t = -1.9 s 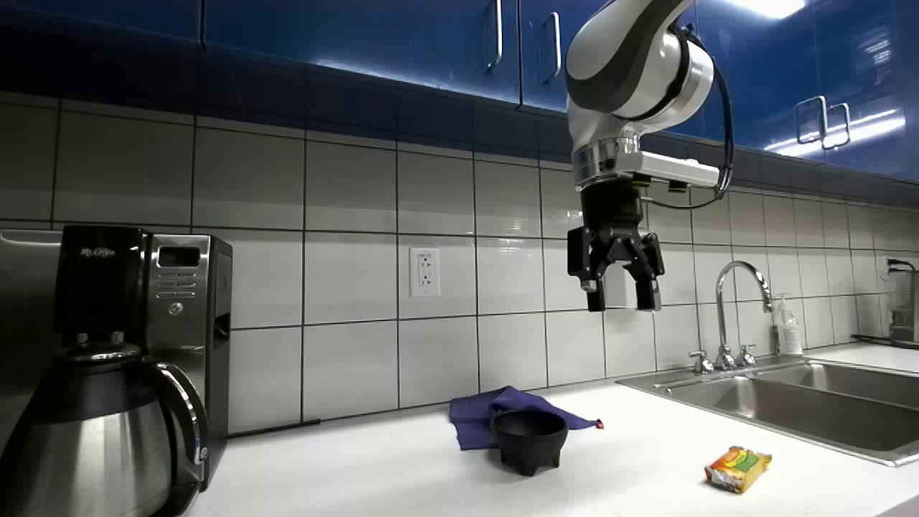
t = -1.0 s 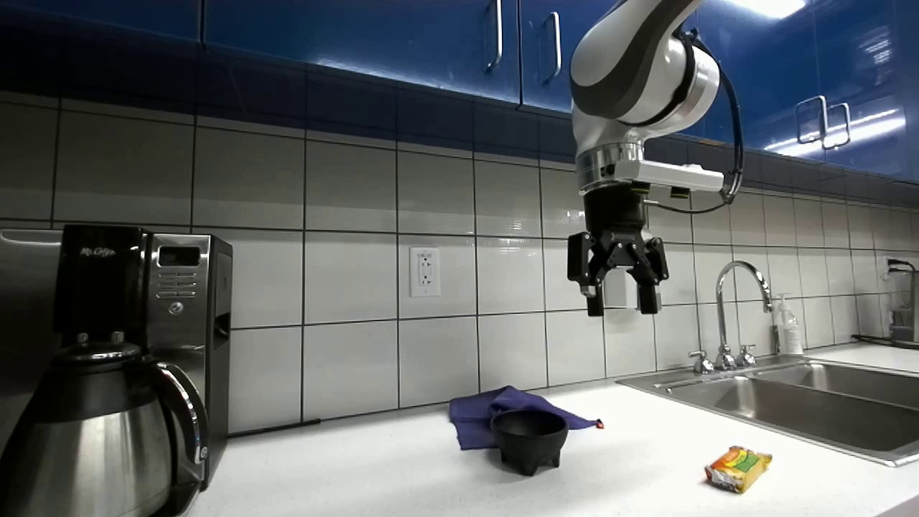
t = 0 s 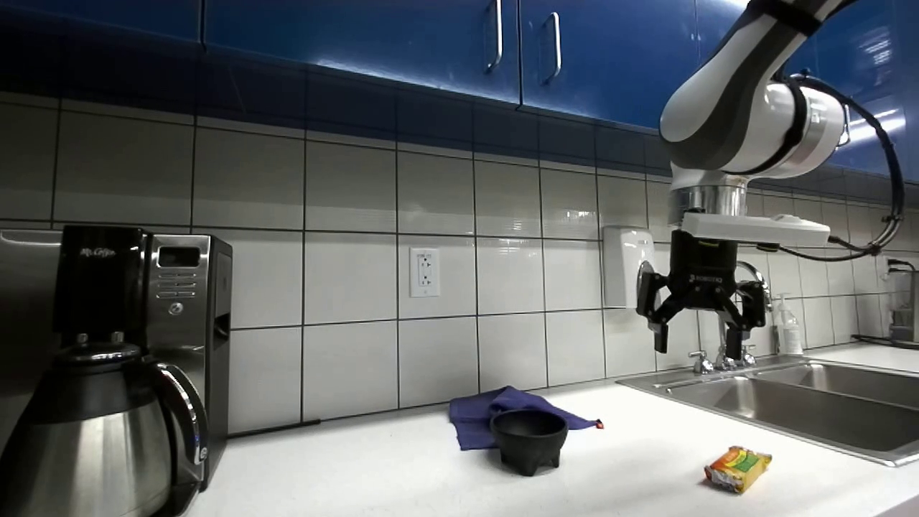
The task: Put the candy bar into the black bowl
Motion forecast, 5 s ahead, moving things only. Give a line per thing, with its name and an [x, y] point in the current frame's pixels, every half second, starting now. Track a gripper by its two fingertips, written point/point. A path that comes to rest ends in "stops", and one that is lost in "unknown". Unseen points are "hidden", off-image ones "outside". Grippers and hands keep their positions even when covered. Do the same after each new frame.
colorful wrapped candy bar: [738, 468] [738, 468] [738, 468] [738, 468] [738, 468] [738, 468] [738, 468] [734, 468] [730, 467] [712, 445] [685, 424]
gripper: [728, 357]/[664, 353] [760, 376]/[688, 368] [787, 399]/[711, 389] [790, 433]/[713, 421] [791, 456]/[714, 443] [777, 458]/[703, 446] [769, 463]/[697, 451] [761, 475]/[705, 466] [747, 476]/[714, 471] [725, 454]/[693, 450] [696, 429]/[665, 426]

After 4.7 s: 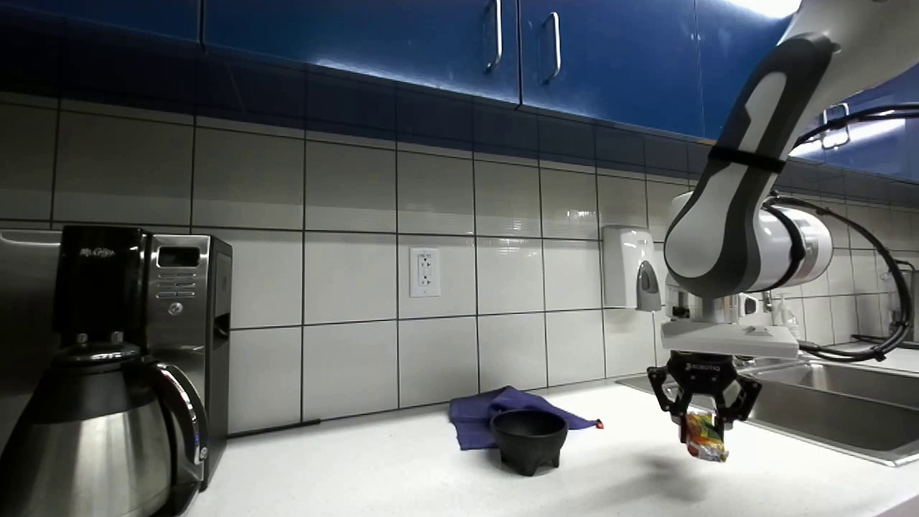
colorful wrapped candy bar: [704, 435] [675, 419] [647, 403] [624, 397] [602, 399] [582, 408] [563, 415] [552, 418] [544, 421] stops
gripper: [716, 444]/[685, 441] [685, 425]/[654, 422] [657, 410]/[626, 409] [633, 394]/[604, 394] [610, 407]/[582, 408] [587, 415]/[561, 417] [571, 420]/[545, 422] [563, 423]/[538, 425] [567, 421]/[527, 425] [571, 416]/[518, 421] [593, 420]/[537, 427]

